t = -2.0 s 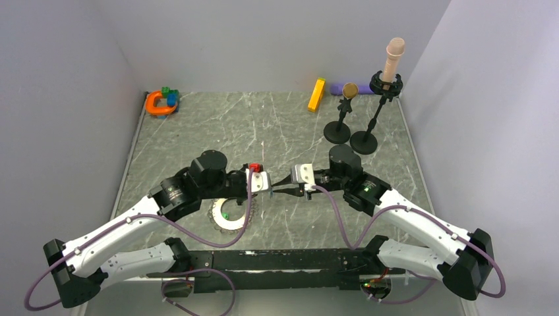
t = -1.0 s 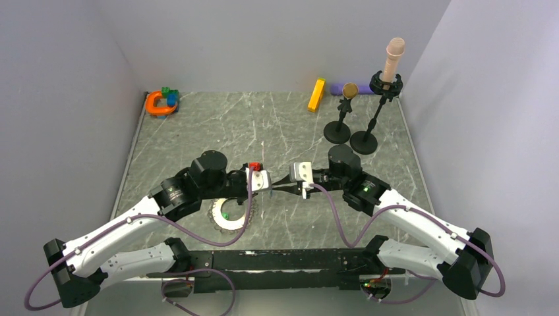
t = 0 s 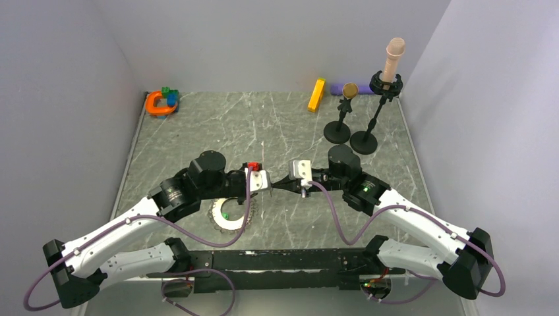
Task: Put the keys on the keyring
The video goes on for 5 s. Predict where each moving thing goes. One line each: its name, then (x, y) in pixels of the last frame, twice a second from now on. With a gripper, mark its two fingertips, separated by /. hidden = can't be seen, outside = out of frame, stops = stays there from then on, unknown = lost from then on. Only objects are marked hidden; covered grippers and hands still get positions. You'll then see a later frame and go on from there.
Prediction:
robot's left gripper: (272, 185)/(272, 185) (259, 175)/(265, 195) (260, 189)/(263, 201) (269, 192)/(270, 199) (272, 194)/(273, 198) (274, 197)/(275, 197) (272, 195)/(272, 197) stops
robot's right gripper: (272, 186)/(272, 186) (274, 187)/(274, 187) (277, 196)/(277, 196) (276, 197)/(276, 197) (275, 197)/(275, 197) (274, 196)/(274, 196) (274, 195)/(274, 195) stops

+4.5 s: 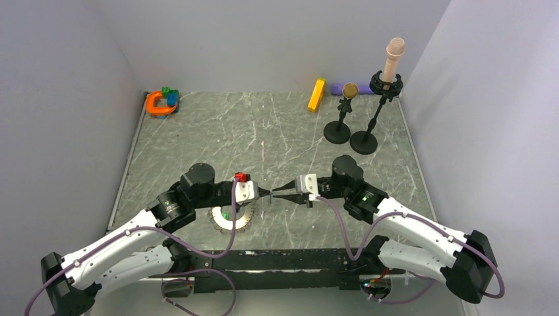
key with blue tag: (271, 198) (271, 198) (271, 198) (271, 198) (272, 198) (285, 197) (307, 196) (306, 201) (298, 198) stops
robot's left gripper: (269, 192)/(269, 192) (271, 193)/(271, 193) (271, 193)/(271, 193) (270, 193)/(270, 193) (270, 192)/(270, 193) (252, 174)/(260, 196) (247, 175)/(258, 195) (244, 176)/(256, 195) stops
robot's right gripper: (272, 196)/(272, 191) (271, 195)/(271, 192) (272, 195)/(271, 192) (272, 195)/(271, 192) (272, 193)/(272, 193) (281, 193)/(281, 193) (313, 194)/(313, 194) (304, 202)/(304, 202) (291, 192)/(291, 192) stops

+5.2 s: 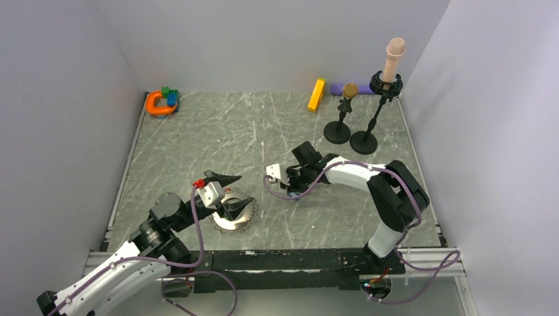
robot's left gripper: (241, 176)/(253, 196) (241, 176)/(253, 196) (241, 176)/(253, 196) (240, 176)/(252, 195) (232, 178)/(250, 191) (223, 197)/(242, 198) (229, 191)/(242, 191) (239, 207)/(250, 204) (232, 188)/(239, 186) (231, 186)/(236, 185) (230, 186)/(235, 186)
robot's right gripper: (288, 191)/(288, 191) (289, 194)/(289, 190) (290, 195)/(290, 189) (292, 192)/(292, 186) (299, 181)/(299, 169) (302, 185)/(306, 169) (299, 193)/(301, 176) (298, 196)/(299, 179) stops

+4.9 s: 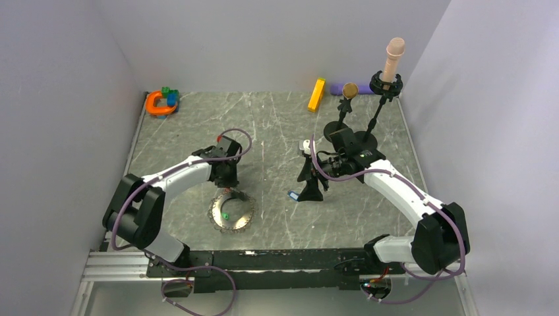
large metal keyring disc: (231, 212) (231, 212) (231, 212) (241, 210) (251, 209) (250, 211) (254, 207) (256, 205) (253, 202) stops
key with green tag: (225, 216) (225, 216) (225, 216) (234, 219) (243, 222) (244, 212) (243, 210) (243, 216) (247, 207) (246, 204) (249, 202)
robot's left gripper: (230, 186)/(234, 186) (234, 188)/(238, 188) (237, 187)/(237, 187) (239, 176)/(239, 176) (245, 185)/(245, 185) (245, 192)/(245, 192) (247, 195)/(247, 195) (250, 192)/(250, 192) (248, 189)/(248, 189) stops
robot's right gripper: (297, 199)/(298, 181) (297, 200)/(297, 182) (297, 200)/(297, 183) (297, 205)/(295, 186) (280, 186)/(272, 161) (262, 191)/(256, 176) (256, 186)/(253, 177) (254, 186)/(253, 184) (253, 187)/(252, 183) (252, 188)/(250, 183) (250, 192)/(248, 187)

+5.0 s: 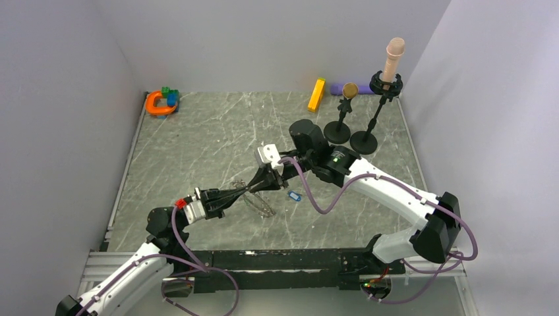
large metal keyring disc: (253, 199) (253, 200) (253, 209) (249, 213) (250, 213) (253, 210) stops
key with green tag: (249, 202) (248, 203) (248, 212) (251, 212) (253, 212) (251, 211) (253, 208) (256, 204) (254, 205) stops
robot's left gripper: (247, 187)/(247, 187) (247, 188)/(247, 188) (234, 182)/(240, 198) (236, 187)/(239, 193) (241, 191)/(242, 195) (244, 190)/(245, 195) (244, 191)/(245, 196) (248, 192)/(248, 192) stops

